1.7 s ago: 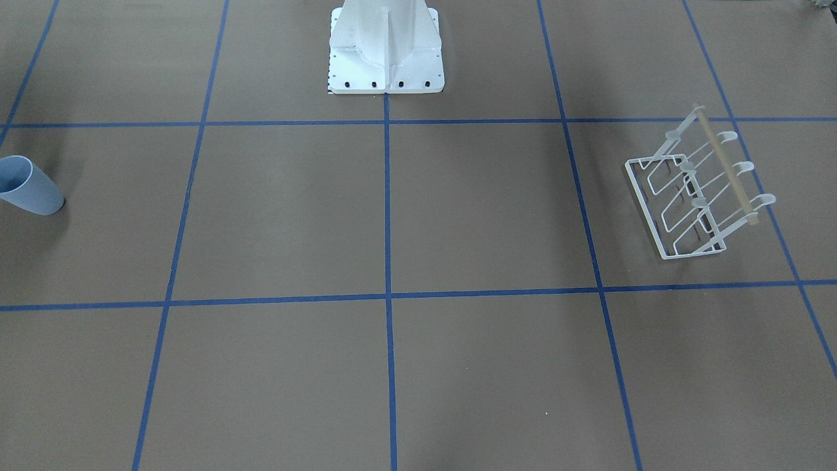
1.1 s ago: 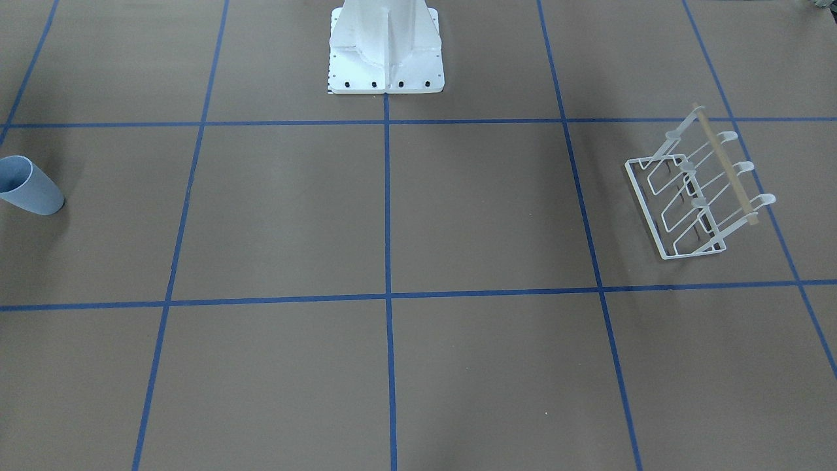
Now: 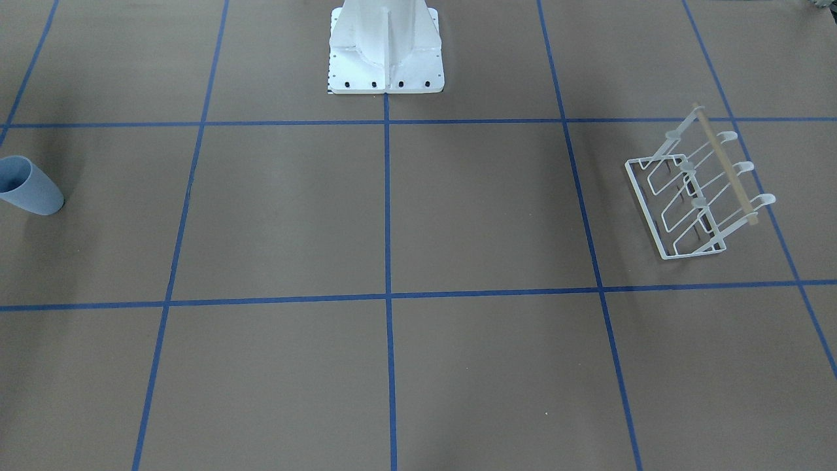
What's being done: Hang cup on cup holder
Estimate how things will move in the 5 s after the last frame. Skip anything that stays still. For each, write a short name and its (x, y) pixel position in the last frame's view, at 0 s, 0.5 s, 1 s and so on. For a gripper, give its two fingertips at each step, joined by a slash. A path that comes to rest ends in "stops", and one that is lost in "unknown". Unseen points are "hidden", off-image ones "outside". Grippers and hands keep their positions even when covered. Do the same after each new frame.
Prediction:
light blue cup: (29, 186) (29, 186) (29, 186) (29, 186) (30, 185) (36, 182) (49, 175) (61, 167) (79, 143) (102, 84) hidden
robot's left gripper: outside outside outside outside outside outside outside outside/(834, 160) (735, 178)/(691, 141) (596, 126)/(568, 81) (486, 61)/(473, 8)
robot's right gripper: outside outside (5, 163)/outside (18, 177)/outside (26, 185)/(7, 193) (16, 189)/(14, 190) outside (22, 205)/(20, 206) (56, 154)/(54, 156) (92, 95)/(91, 98) (179, 47)/(179, 51)

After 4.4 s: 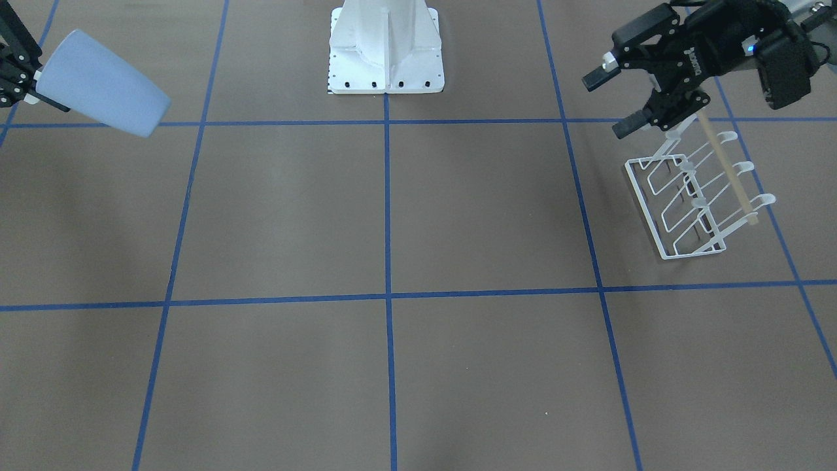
robot's left gripper: (612, 135)/(583, 90) (498, 72)/(483, 19) (428, 17)/outside (404, 2)/outside (400, 2)/outside (397, 2)/outside outside outside outside outside outside
robot's right gripper: (85, 102)/(84, 105) (164, 54)/(164, 58) (260, 8)/(260, 12) outside outside/(336, 1) outside outside/(343, 3) (345, 1)/(345, 5) outside/(352, 5) outside/(336, 40) (283, 22)/(278, 84)

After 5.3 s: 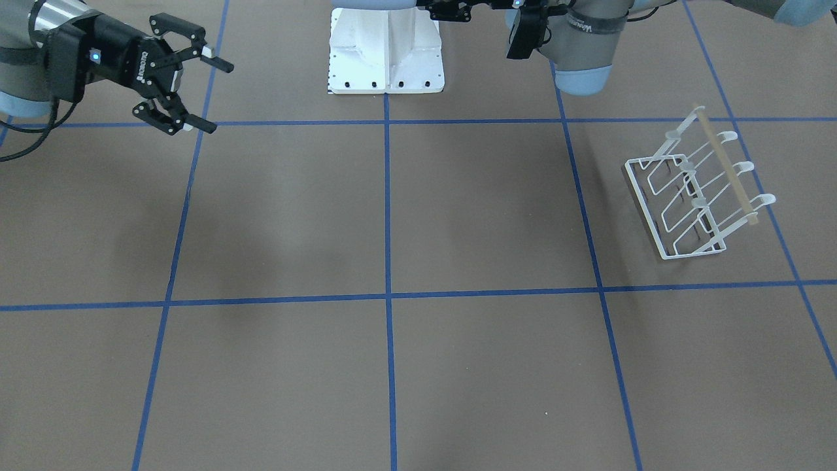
light blue cup: (374, 1) (384, 21) (437, 37) (496, 52) (556, 68) (619, 98) (682, 128) (719, 154) (722, 175) (725, 196) (724, 203)
robot's left gripper: (398, 0)/outside (410, 31)/outside (441, 68)/(424, 31) (505, 63)/(474, 32) (594, 60)/(553, 42) (673, 77)/(628, 65) (739, 115)/(690, 106) (768, 155)/(719, 146) (764, 193)/(717, 182) stops
robot's right gripper: (237, 75)/(222, 129) (113, 160)/(78, 193) (9, 203)/outside outside outside outside stops

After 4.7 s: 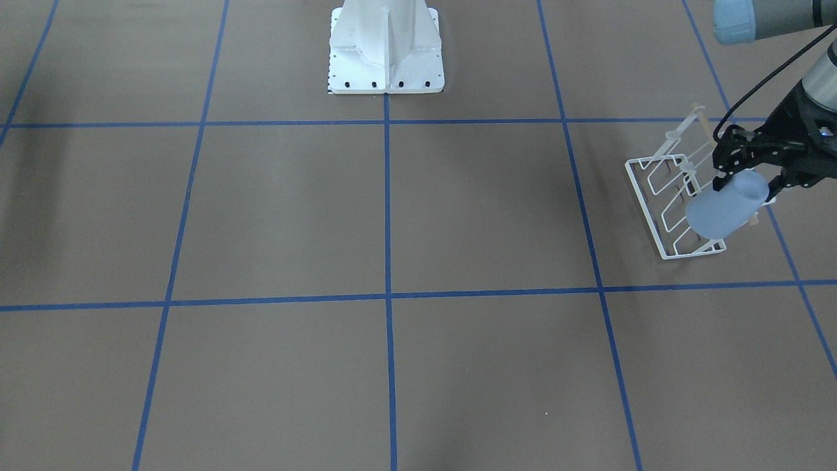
light blue cup: (726, 205) (722, 201) (719, 208) (715, 216) (710, 225) (698, 232) (691, 234) stops
robot's left gripper: (763, 199)/(719, 189) (760, 195)/(717, 185) (757, 195)/(715, 185) (754, 202)/(713, 192) (736, 222)/(698, 213) (727, 229)/(689, 221) (730, 233)/(684, 221) (759, 226)/(702, 213) outside/(828, 208) outside outside

